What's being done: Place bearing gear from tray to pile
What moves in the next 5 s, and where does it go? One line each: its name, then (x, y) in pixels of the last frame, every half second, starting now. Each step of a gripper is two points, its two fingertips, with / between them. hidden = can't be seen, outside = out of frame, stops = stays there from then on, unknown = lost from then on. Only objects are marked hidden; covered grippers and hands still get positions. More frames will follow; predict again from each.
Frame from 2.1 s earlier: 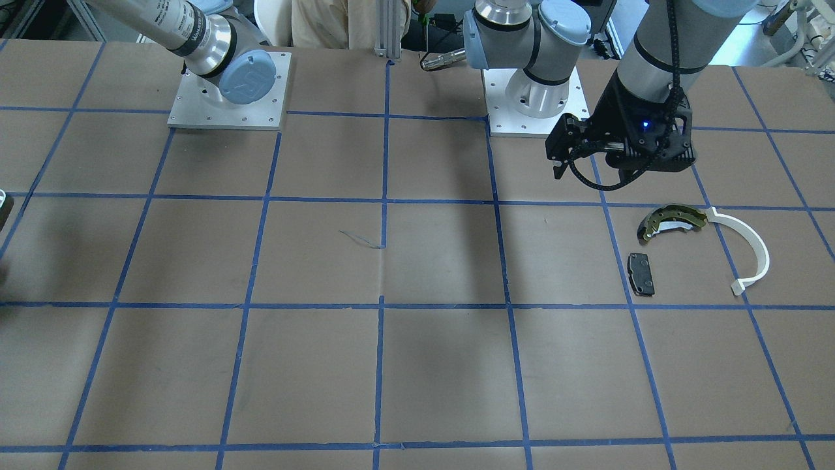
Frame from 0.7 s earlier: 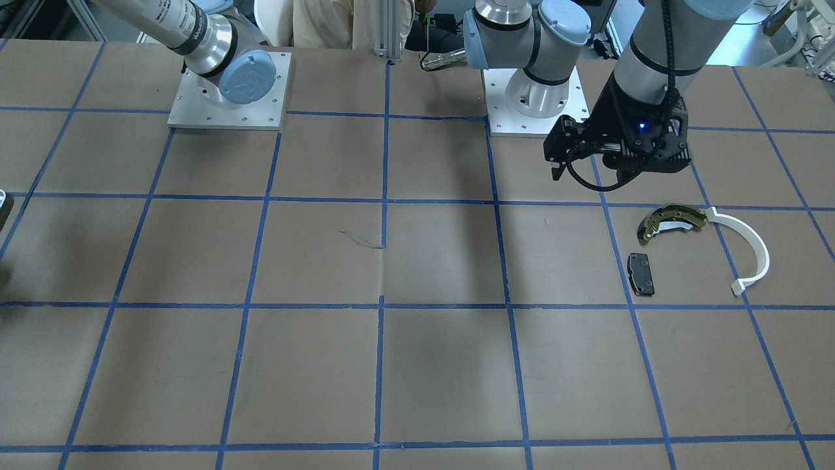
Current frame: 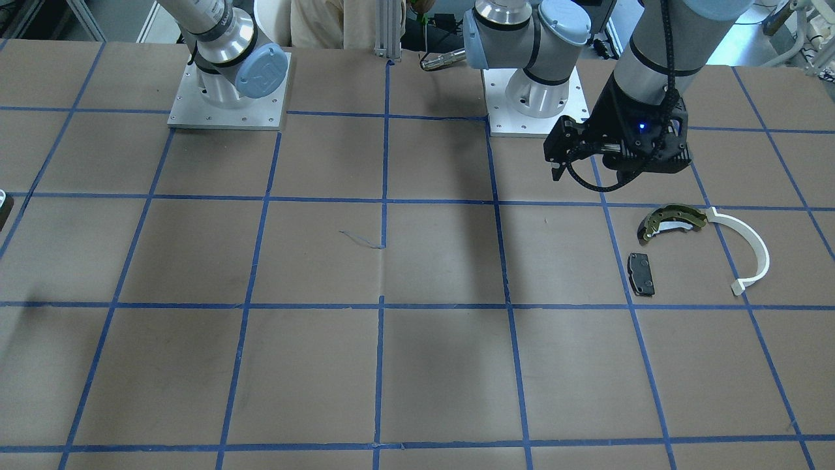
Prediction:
robot's left gripper: (614, 182)/(555, 178) (614, 182)/(555, 179) (614, 184)/(555, 181) (611, 191)/(553, 187) (616, 194)/(558, 192) (610, 207)/(553, 205) (545, 262)/(490, 258) (462, 296)/(410, 287) (431, 313)/(384, 302) (414, 311)/(374, 301) (409, 310)/(374, 301)
robot's right gripper: outside (92, 293)/(76, 296) (269, 304)/(255, 305) (376, 296)/(364, 296) (393, 300)/(368, 298) (352, 317)/(301, 319) (237, 320)/(180, 329) (89, 295)/(27, 312) outside outside outside

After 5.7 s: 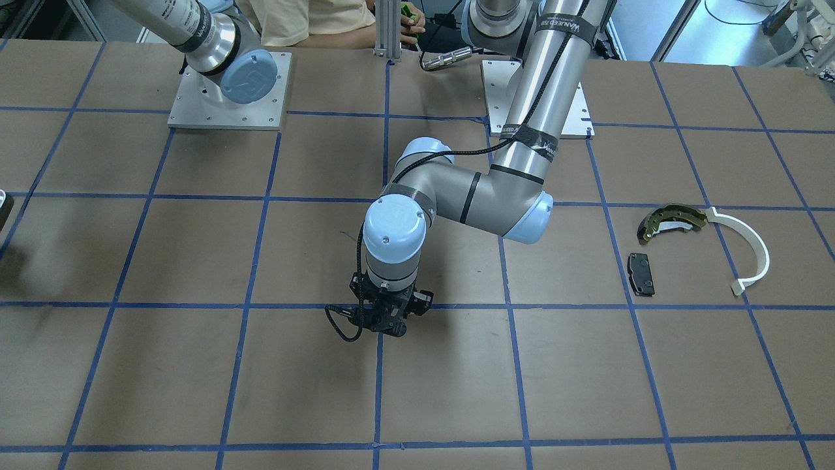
robot's left gripper: (405, 314)/(375, 306) (395, 312)/(384, 309) (419, 318)/(407, 314) (557, 315)/(541, 312) (674, 306)/(659, 305) (712, 279)/(700, 278) (697, 274)/(686, 274) (681, 265)/(671, 265) (678, 267)/(668, 267) (688, 268)/(663, 268) (701, 282)/(658, 284)
robot's right gripper: outside outside outside outside outside outside (127, 285)/(111, 295) (314, 268)/(300, 275) (379, 259)/(365, 265) (385, 261)/(367, 268) (386, 263)/(339, 279)

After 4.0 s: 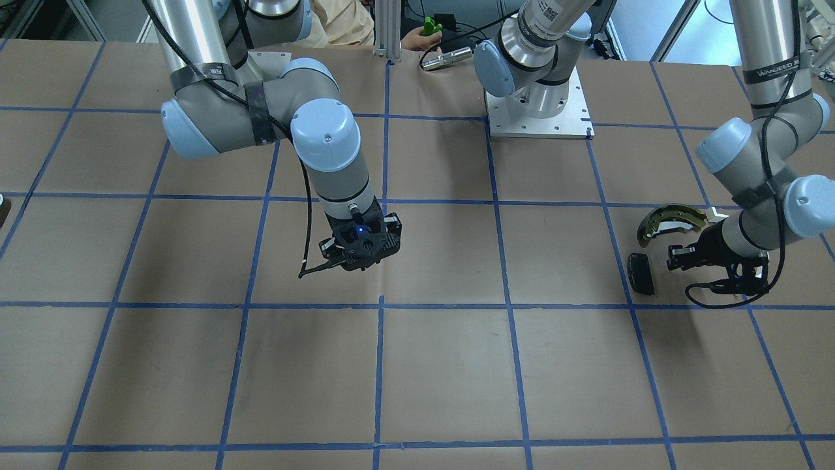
robot's left gripper: (678, 267)/(668, 267) (686, 268)/(664, 268) (702, 281)/(659, 282) (645, 296)/(595, 294) (546, 293)/(496, 284) (466, 274)/(419, 265) (427, 266)/(382, 257) (418, 262)/(375, 253) (410, 264)/(375, 257) (406, 263)/(377, 257) (396, 262)/(386, 260)
robot's right gripper: (377, 259)/(364, 264) (384, 261)/(368, 267) (387, 263)/(342, 278) (325, 253)/(264, 264) (229, 169)/(158, 169) (223, 164)/(157, 159) (223, 175)/(154, 171) (224, 176)/(156, 171) (224, 174)/(156, 170) stops

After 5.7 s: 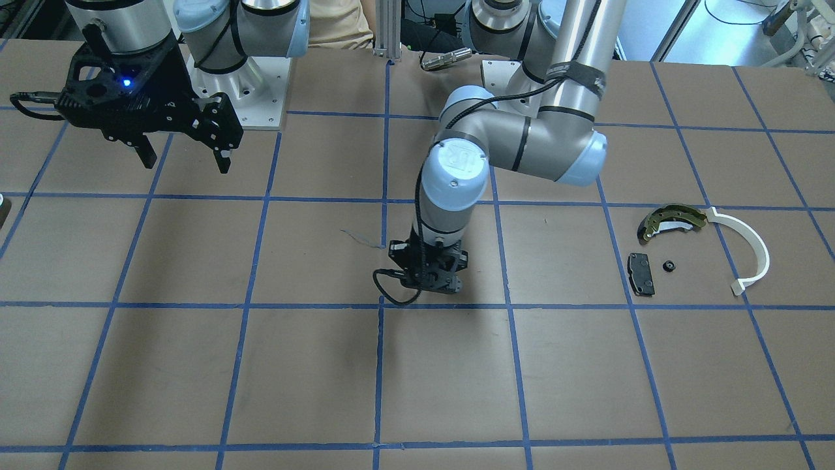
robot's left gripper: (423, 277)/(413, 275) (551, 301)/(541, 301) (673, 288)/(663, 288) (707, 267)/(698, 267) (704, 265)/(696, 265) (695, 270)/(688, 271) (685, 274)/(678, 274) (683, 273)/(676, 274) (681, 270)/(673, 271) (695, 271)/(674, 271) (740, 272)/(700, 272)

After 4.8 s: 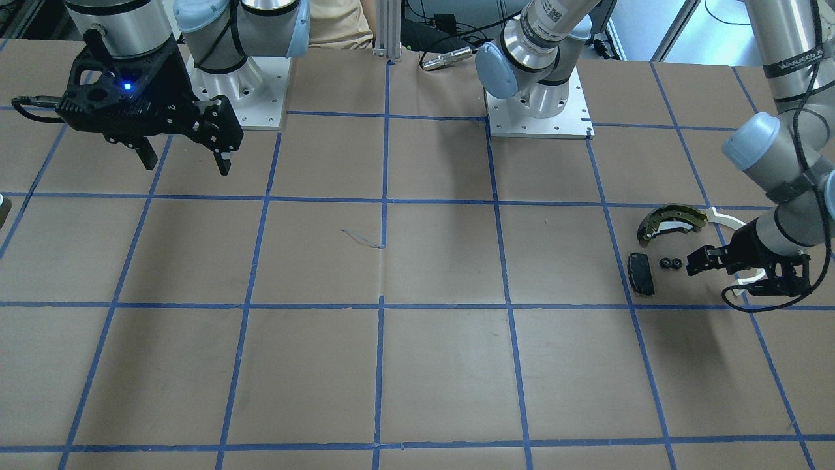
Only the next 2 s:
robot's left gripper: (722, 271)/(687, 272) (744, 269)/(696, 272) (725, 251)/(668, 254) (645, 221)/(584, 218) (597, 200)/(537, 195)

